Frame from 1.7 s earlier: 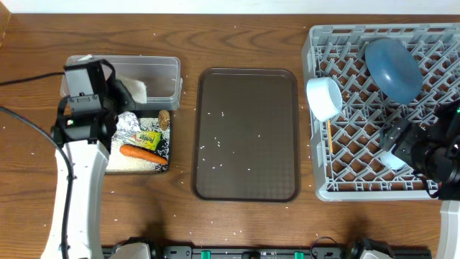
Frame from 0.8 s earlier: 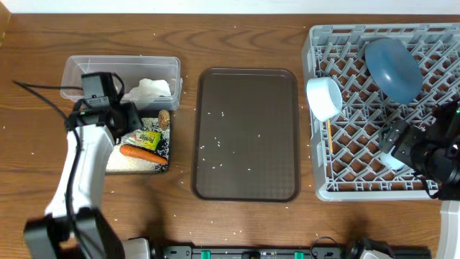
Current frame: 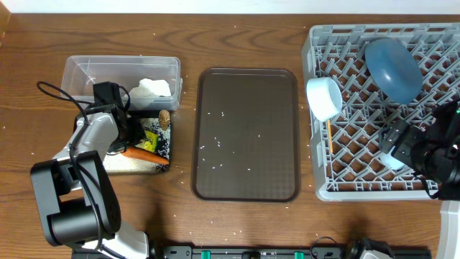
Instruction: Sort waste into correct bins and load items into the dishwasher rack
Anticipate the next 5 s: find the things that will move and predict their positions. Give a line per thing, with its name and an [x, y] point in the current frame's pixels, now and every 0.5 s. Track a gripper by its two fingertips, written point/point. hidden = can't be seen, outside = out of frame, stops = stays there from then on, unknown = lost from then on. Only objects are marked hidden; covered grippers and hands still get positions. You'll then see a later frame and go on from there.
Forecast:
yellow-green foil wrapper: [137, 135] [130, 131] [127, 123] [134, 125] [144, 136] [145, 135] [140, 129] [139, 125] [131, 84] [137, 82] [139, 86]
brown mushroom: [164, 119] [164, 119] [164, 119] [164, 119] [164, 119] [165, 121] [170, 128] stops
left gripper: [129, 129]/[138, 138] [124, 126]/[130, 132] [122, 115]/[127, 120] [122, 104]/[130, 113] [126, 113]/[136, 126] [133, 127]/[142, 139] [132, 126]/[137, 133] [132, 124]/[136, 129] [125, 87]/[129, 92] [126, 84]/[140, 97] [131, 99]/[155, 120]
right gripper: [380, 143]/[388, 125] [380, 143]/[388, 125] [380, 143]/[388, 125] [380, 142]/[388, 124] [380, 141]/[388, 123] [380, 141]/[388, 123] [380, 141]/[388, 123] [380, 141]/[388, 123] [381, 140]/[389, 122] [382, 138]/[390, 120] [346, 140]/[369, 122]

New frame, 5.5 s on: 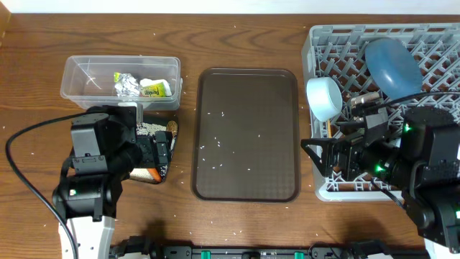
left gripper: [137, 115]/[171, 141] [137, 114]/[171, 139] [138, 113]/[171, 139] [138, 112]/[171, 138] [138, 112]/[171, 138] [138, 112]/[171, 138] [139, 122]/[176, 144] [140, 137]/[184, 156] [141, 137]/[187, 157] [142, 137]/[190, 154] [142, 137]/[189, 153]
right gripper: [302, 143]/[344, 124] [303, 146]/[345, 126] [308, 150]/[351, 132] [312, 154]/[357, 139] stops

